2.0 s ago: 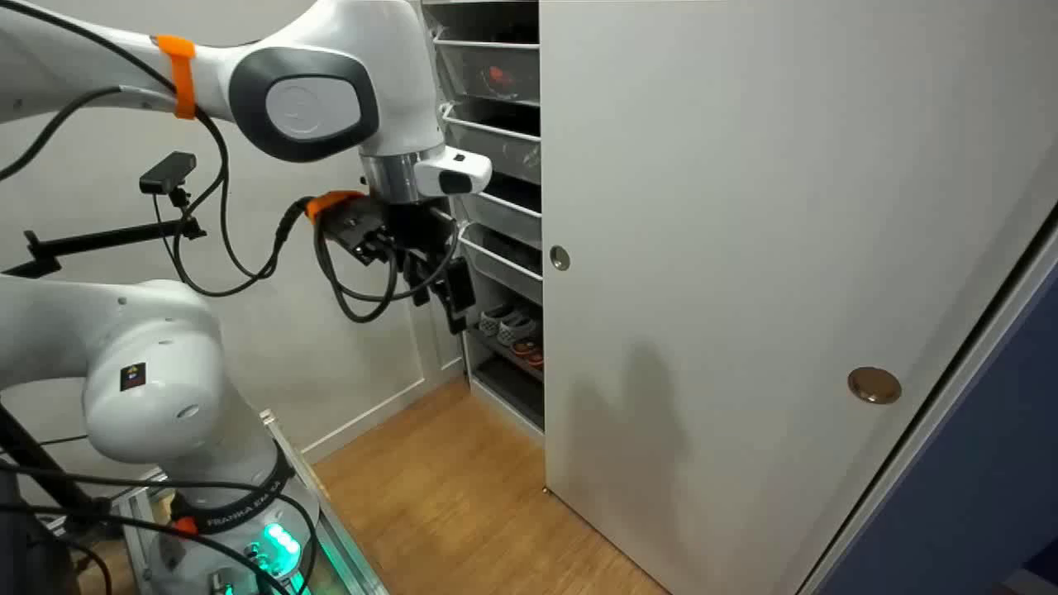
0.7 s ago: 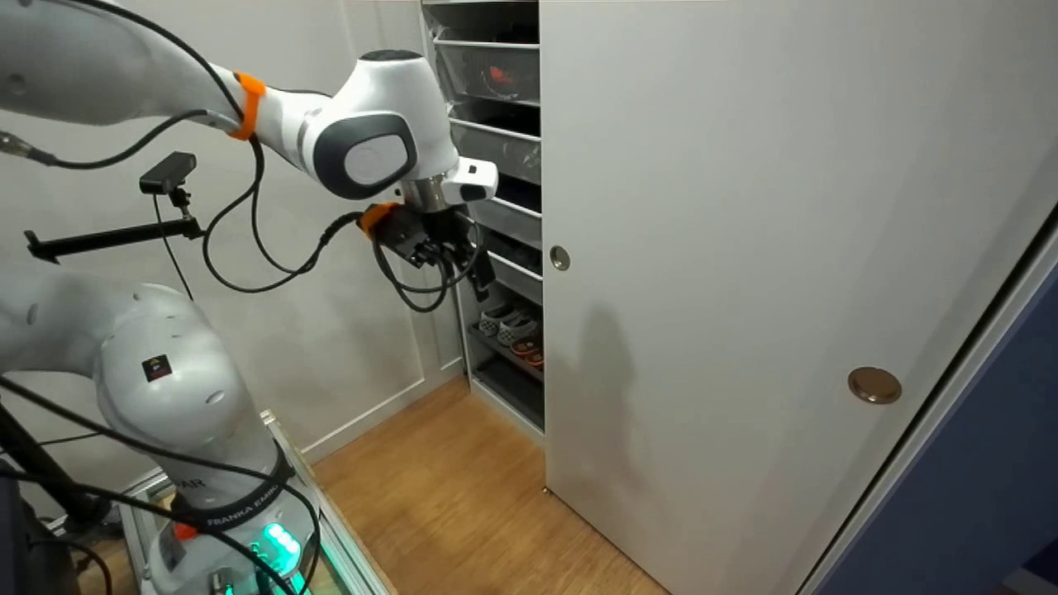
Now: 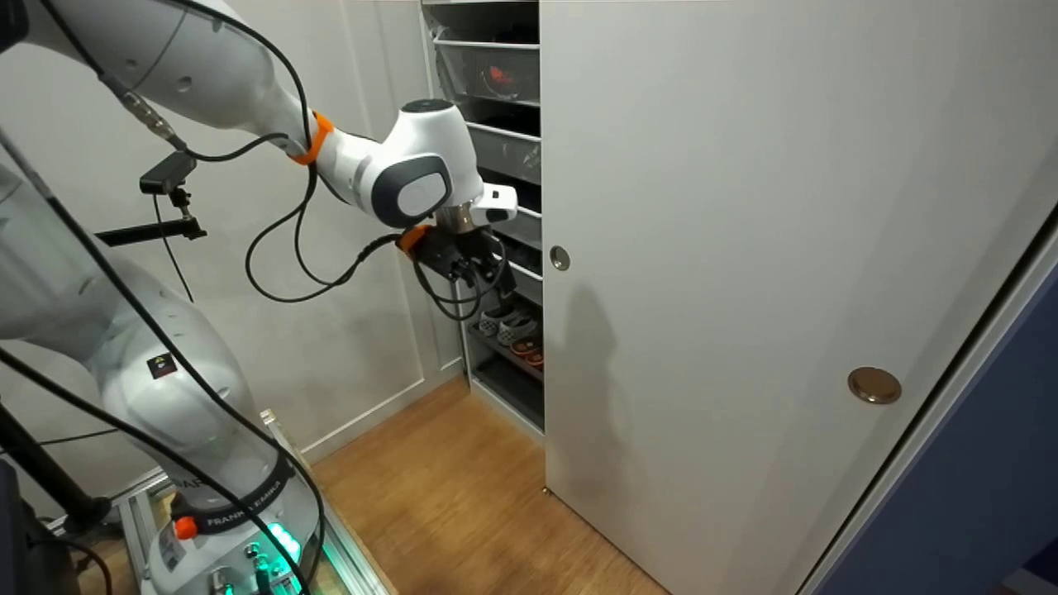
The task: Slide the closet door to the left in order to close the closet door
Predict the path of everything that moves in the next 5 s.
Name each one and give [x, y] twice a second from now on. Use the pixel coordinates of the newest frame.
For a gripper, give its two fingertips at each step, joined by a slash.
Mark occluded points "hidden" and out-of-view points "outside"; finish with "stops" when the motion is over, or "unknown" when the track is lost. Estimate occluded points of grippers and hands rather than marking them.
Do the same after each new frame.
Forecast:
gripper: [506, 303]/[476, 286] [507, 302]/[476, 285] [506, 299]/[477, 282] [513, 288]/[485, 272] [534, 277]/[508, 267] [540, 269]/[513, 262] [548, 265]/[522, 260] stops

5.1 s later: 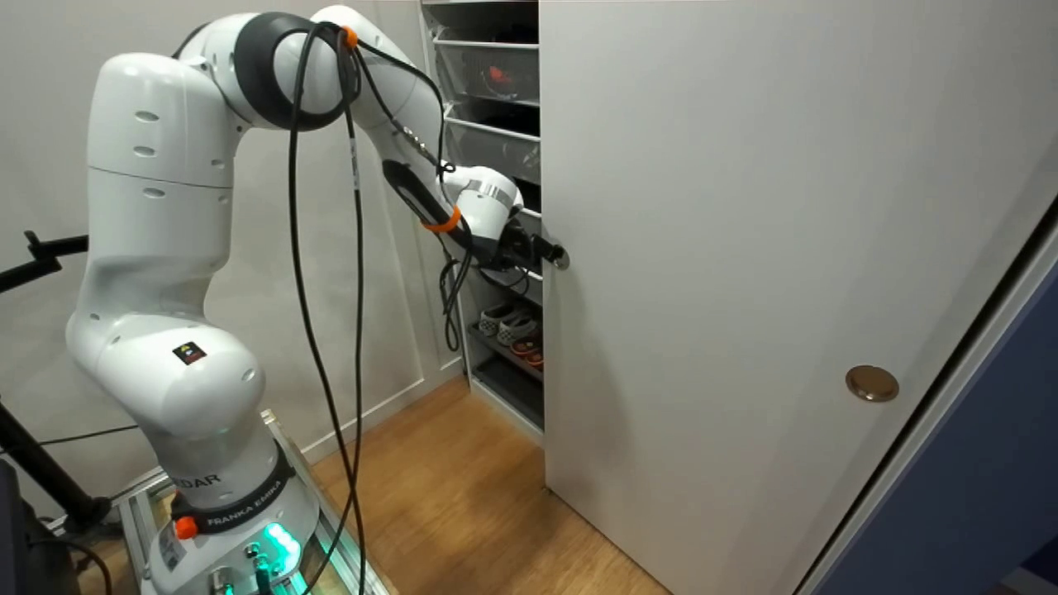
white sliding closet door: [762, 264] [753, 263] [749, 262] [746, 261] [714, 260] [655, 254] [605, 246] [566, 238] [541, 232] [528, 229] [524, 228]
gripper: [551, 259]/[526, 256] [546, 257]/[520, 254] [545, 256]/[519, 253] [543, 255]/[517, 252] [527, 248]/[501, 246] [499, 236]/[473, 235] [473, 225]/[447, 228] [450, 216]/[424, 220] [438, 210]/[411, 214] [427, 207]/[399, 207] [410, 232]/[382, 228]

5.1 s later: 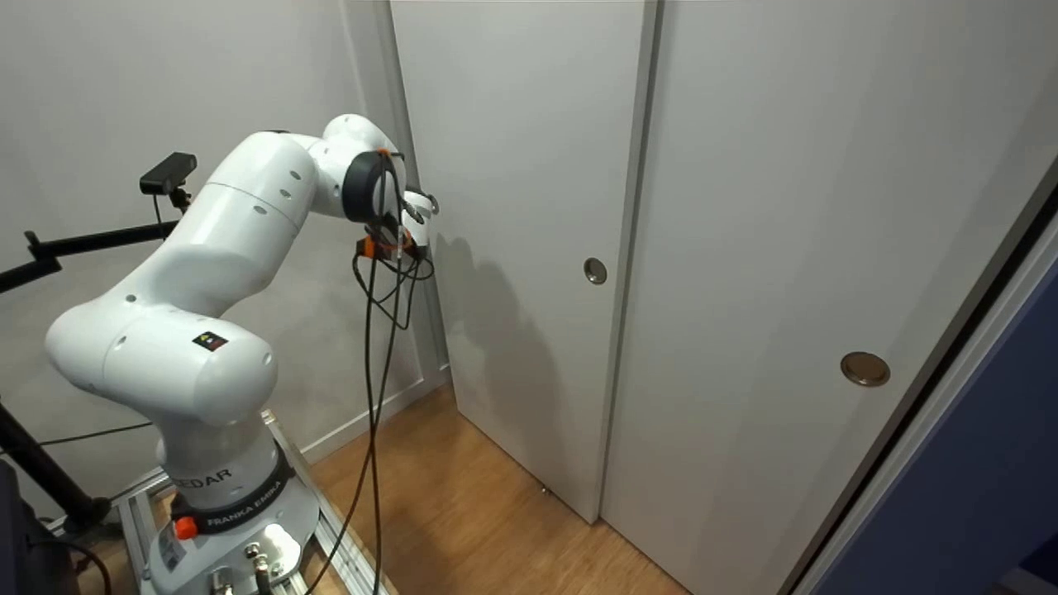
gripper: [412, 239]/[383, 235] [421, 291]/[392, 286] [439, 331]/[410, 323] [467, 337]/[443, 327] [509, 275]/[485, 265] [513, 235]/[483, 226] [495, 225]/[460, 215] [504, 233]/[468, 221] [518, 239]/[480, 223] [540, 263]/[504, 247] [540, 263]/[503, 246]

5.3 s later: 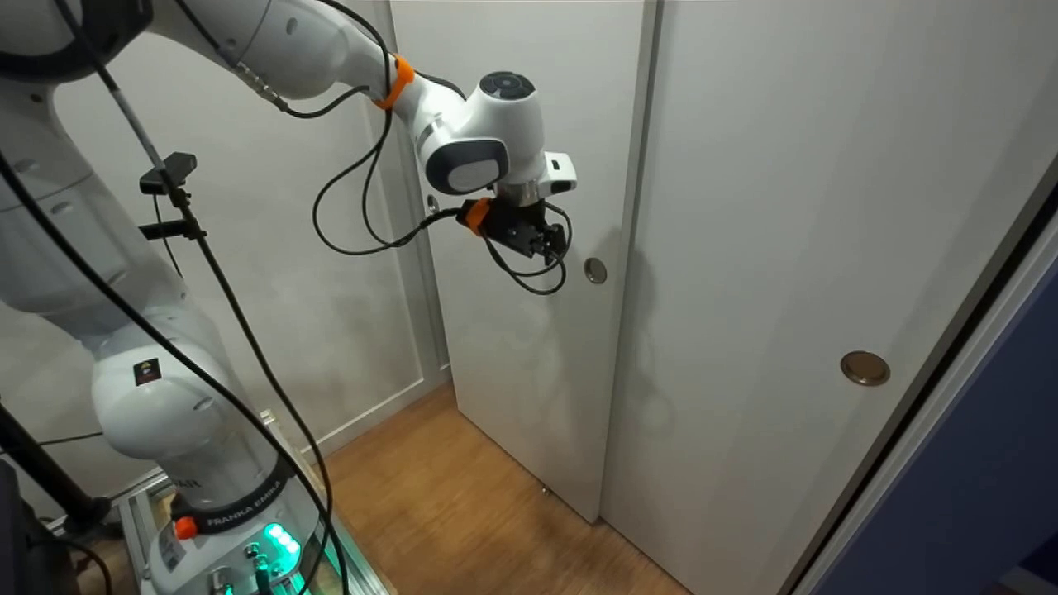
white sliding closet door: [524, 228] [524, 228] [524, 228] [524, 228] [523, 228] [513, 225] [491, 219] [482, 217] [474, 214] stops
gripper: [549, 262]/[512, 245] [599, 259]/[561, 241] [620, 248]/[581, 232] [635, 230]/[594, 216] [625, 232]/[585, 217] [615, 228]/[576, 213] [582, 218]/[544, 204] [555, 213]/[518, 200] [583, 230]/[545, 223] [597, 289]/[556, 280] [549, 272]/[510, 260]

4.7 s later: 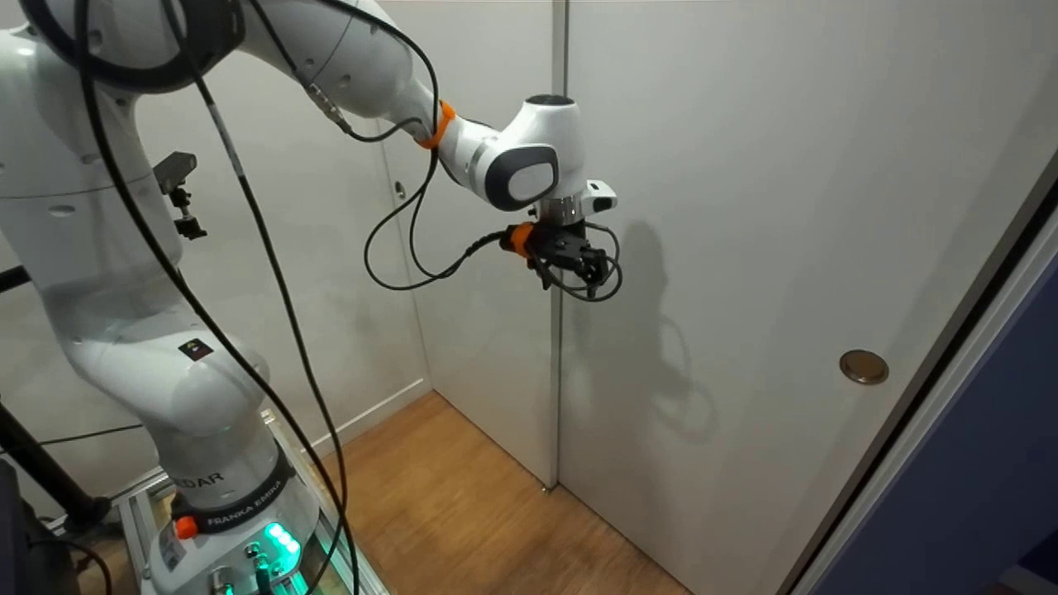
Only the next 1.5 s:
gripper: [591, 298]/[551, 288] [524, 257]/[487, 246] [489, 239]/[451, 230] [487, 241]/[449, 232]

